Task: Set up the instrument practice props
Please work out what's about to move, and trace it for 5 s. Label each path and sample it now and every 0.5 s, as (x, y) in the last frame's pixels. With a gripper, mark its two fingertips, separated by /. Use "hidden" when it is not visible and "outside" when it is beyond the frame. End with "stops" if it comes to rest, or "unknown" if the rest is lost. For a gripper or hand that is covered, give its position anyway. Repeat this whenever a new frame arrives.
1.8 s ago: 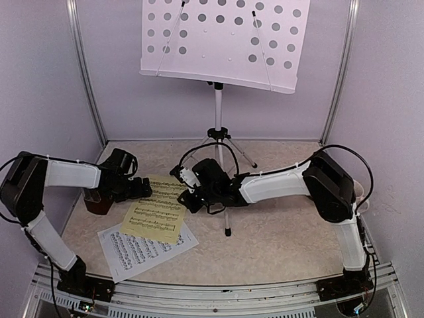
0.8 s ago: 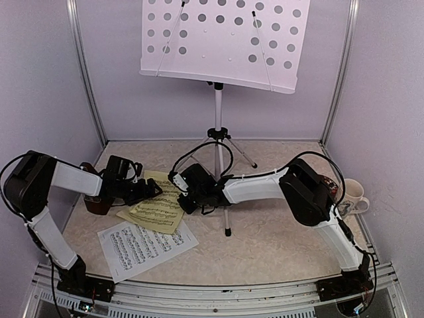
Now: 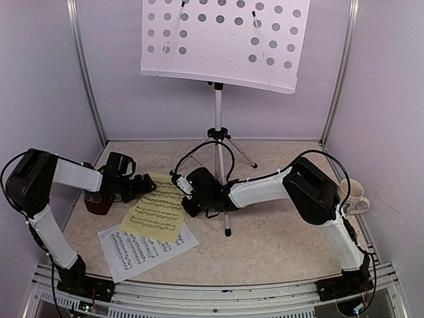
yellow sheet music: (156, 208) (156, 208) (156, 207) (158, 203) (157, 191) (157, 177) (164, 170) (187, 170) (188, 164) (188, 149) (192, 148)
white perforated music stand: (221, 86) (221, 86) (221, 86) (222, 86) (225, 86) (230, 87) stops
robot's left gripper: (138, 195)/(155, 187) (137, 187)/(156, 179) (153, 192)/(166, 186) (155, 187)/(157, 186) (149, 160)/(150, 160) (145, 155)/(147, 156) (146, 147)/(149, 151) (150, 156)/(155, 166) (164, 146)/(164, 148) (164, 135)/(164, 135) (167, 132)/(167, 133)
robot's right gripper: (184, 204)/(186, 202) (185, 204)/(186, 202) (185, 203)/(187, 202) (188, 207)/(191, 203) (195, 202)/(208, 189) (188, 188)/(197, 175) (190, 173)/(190, 173) (216, 175)/(216, 174) (220, 172)/(220, 171) (222, 152)/(226, 138) (215, 141)/(217, 131)

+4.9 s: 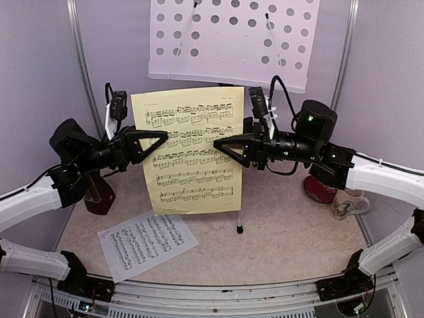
yellow sheet music: (191, 149) (195, 138) (199, 123) (232, 59) (252, 29) (252, 17) (243, 17) (238, 18) (241, 17) (232, 16) (213, 21)
robot's left gripper: (166, 134)/(166, 134) (168, 127)/(167, 127) (166, 104)/(167, 106) (138, 60)/(150, 60) (170, 34)/(187, 38) (182, 34)/(193, 38) (187, 36)/(188, 36) (186, 36)/(187, 36) (181, 36)/(182, 36) (187, 37)/(188, 37) (189, 37)/(190, 38)
robot's right gripper: (215, 143)/(217, 131) (216, 130)/(217, 124) (220, 110)/(220, 110) (262, 37)/(262, 37) (295, 5)/(295, 5) (281, 1)/(281, 1) (276, 2)/(276, 2) (262, 3)/(262, 3) (276, 8)/(276, 8) outside (235, 2)/(235, 2)

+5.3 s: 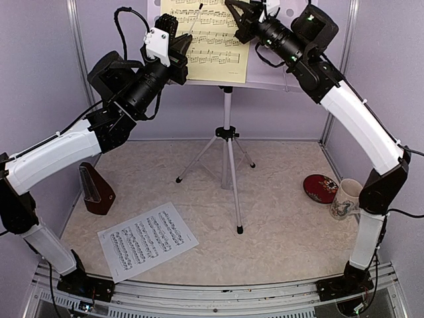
yellow sheet music: (207, 20) (200, 20) (195, 20) (192, 22) stops
robot's left gripper: (190, 37)/(191, 38) (190, 37)/(191, 38) (190, 37)/(192, 38) (190, 37)/(191, 38) (183, 34)/(203, 43) (163, 44)/(191, 55) (128, 51)/(152, 52) (132, 53)/(156, 53) (141, 62)/(164, 62) (131, 66)/(157, 66) (130, 120)/(156, 120)
robot's right gripper: (227, 2)/(227, 2) (217, 4)/(217, 4) (212, 4)/(212, 4) (209, 6)/(209, 6) (210, 5)/(210, 5) (203, 11)/(220, 2) (210, 12)/outside (214, 30)/(237, 16) (207, 52)/(213, 48) (210, 65)/(213, 63) (191, 76)/(209, 58)

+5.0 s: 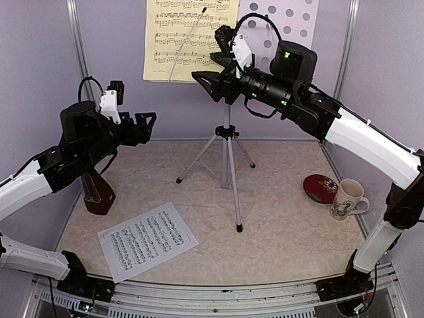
white sheet music: (147, 241) (147, 241) (148, 241) (165, 226) (167, 225) (167, 225) (171, 228) (176, 231) (177, 235) (177, 239) (176, 240)
robot's left gripper: (129, 115)/(155, 115) (144, 196)/(165, 194) (144, 229)/(163, 224) (163, 214)/(176, 199) (145, 196)/(161, 182) (136, 200)/(154, 191) (140, 208)/(156, 202) (143, 218)/(155, 213) (148, 213)/(158, 208) (164, 218)/(173, 214) (175, 217)/(178, 216)
robot's right gripper: (193, 75)/(211, 57) (188, 162)/(197, 142) (193, 207)/(200, 193) (192, 218)/(199, 207) (187, 222)/(194, 213) (188, 227)/(195, 217) (200, 230)/(207, 221) (206, 225)/(213, 217) (204, 228)/(209, 222) (201, 230)/(205, 224) (198, 231)/(202, 225)

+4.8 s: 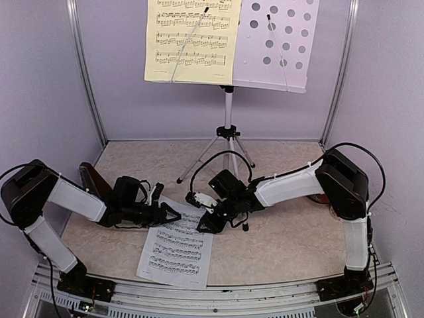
white sheet music: (178, 242) (172, 236) (172, 217) (176, 214) (187, 212) (205, 189) (204, 151) (204, 156) (200, 152) (207, 182) (210, 186)
robot's left gripper: (172, 220)/(180, 217) (173, 211)/(173, 211) (178, 185)/(178, 185) (196, 206)/(196, 206) (198, 204)/(200, 208) (160, 164)/(172, 179) (148, 154)/(155, 168) (149, 154)/(149, 155) (157, 138)/(157, 139) (178, 169)/(178, 169) (183, 168)/(183, 169)
robot's right gripper: (198, 231)/(202, 225) (198, 233)/(204, 223) (201, 194)/(209, 175) (206, 197)/(212, 174) (205, 206)/(205, 201) (222, 171)/(222, 171) (246, 142)/(246, 142) (252, 145)/(252, 144) (252, 156)/(260, 129) (224, 166)/(228, 141) (215, 175)/(215, 173)

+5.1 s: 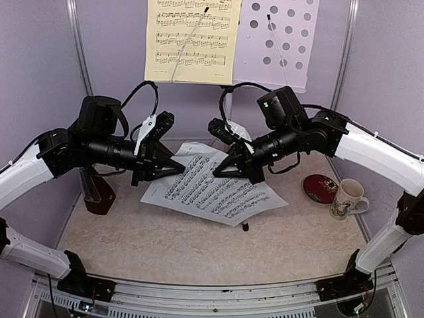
white sheet music: (211, 185) (224, 150) (229, 128) (230, 117) (235, 90) (225, 56) (217, 34) (220, 28) (229, 27) (241, 31) (243, 32)
robot's left gripper: (184, 165)/(184, 169) (158, 139)/(165, 157) (193, 145)/(193, 169) (200, 122)/(201, 130) (215, 80)/(215, 80) (199, 27)/(199, 27) (190, 5)/(190, 5) (200, 7)/(200, 7) outside (225, 12)/(226, 12) (220, 16)/(232, 22)
robot's right gripper: (214, 174)/(214, 174) (247, 128)/(247, 128) (254, 117)/(254, 117) (258, 113)/(258, 113) (266, 111)/(265, 100) (291, 64)/(302, 59) (273, 52)/(282, 50) (277, 45)/(277, 45) (274, 45)/(275, 44) (270, 46)/(272, 45) (267, 47)/(270, 46)

